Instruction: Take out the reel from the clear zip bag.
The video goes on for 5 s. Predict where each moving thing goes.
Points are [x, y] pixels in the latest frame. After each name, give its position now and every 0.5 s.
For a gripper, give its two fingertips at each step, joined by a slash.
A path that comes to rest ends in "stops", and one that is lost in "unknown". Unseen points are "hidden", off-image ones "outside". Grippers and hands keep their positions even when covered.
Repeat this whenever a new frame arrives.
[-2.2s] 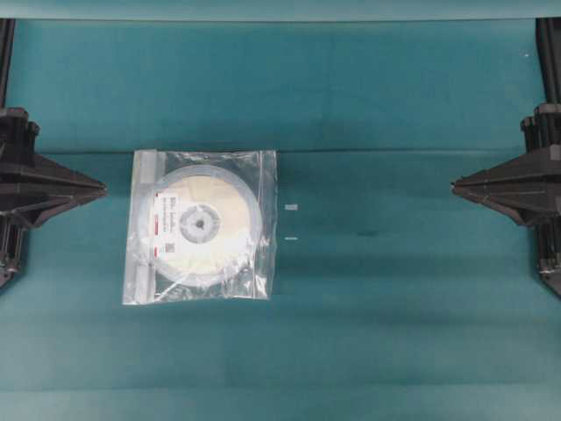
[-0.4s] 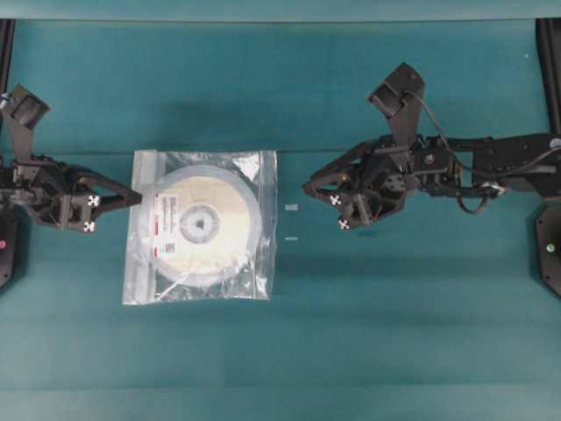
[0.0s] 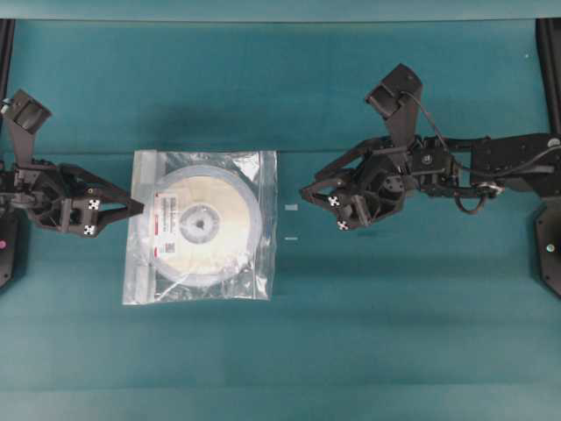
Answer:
left gripper: [144, 209]/[143, 205] [125, 221]/[124, 218] [123, 223]/[122, 220] [146, 220]/[145, 218] [144, 217]/[143, 215] stops
right gripper: [299, 192]/[302, 189] [299, 192]/[302, 189] [298, 199]/[302, 196] [298, 198]/[302, 196] [298, 198]/[302, 196] [298, 206]/[302, 205] [285, 221]/[290, 219] [261, 219]/[265, 219] [249, 219]/[255, 219] [241, 218]/[248, 219] [239, 216]/[245, 218]

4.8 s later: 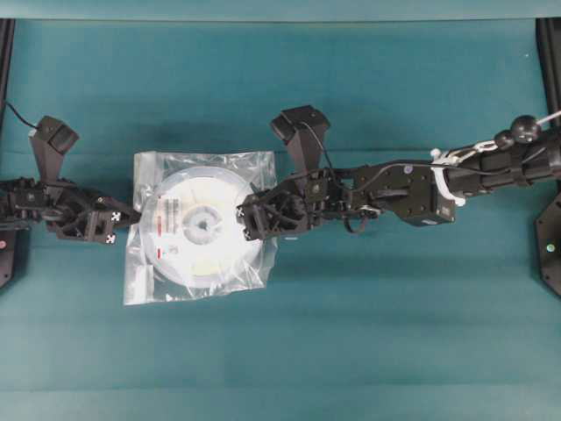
white component reel: [202, 226] [204, 230] [230, 232] [266, 233] [288, 234] [308, 235] [326, 236] [339, 237] [347, 237] [354, 237] [354, 237]
right gripper: [237, 216]/[245, 218] [243, 217]/[246, 218] [270, 217]/[273, 218] [308, 218]/[310, 219] [333, 224]/[336, 223] [352, 227]/[355, 225] [370, 229]/[373, 227] [383, 230]/[386, 228] [392, 230]/[395, 228] [399, 230]/[401, 228] [395, 231]/[402, 227]

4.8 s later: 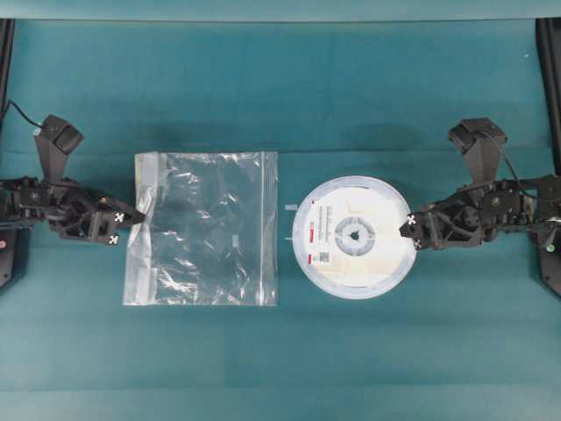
left gripper: [146, 218]/[145, 216] [146, 218]/[145, 216] [151, 219]/[146, 216] [160, 225]/[146, 217] [139, 215]/[127, 196] [119, 206]/[109, 175] [106, 213]/[102, 171] [103, 222]/[103, 174] stops
right gripper: [399, 230]/[401, 228] [390, 233]/[403, 225] [395, 230]/[407, 220] [393, 224]/[408, 211] [391, 224]/[405, 205] [388, 225]/[402, 198] [393, 224]/[402, 187] [409, 224]/[411, 177] [419, 225]/[419, 174] [420, 222]/[420, 171] [420, 219]/[420, 166]

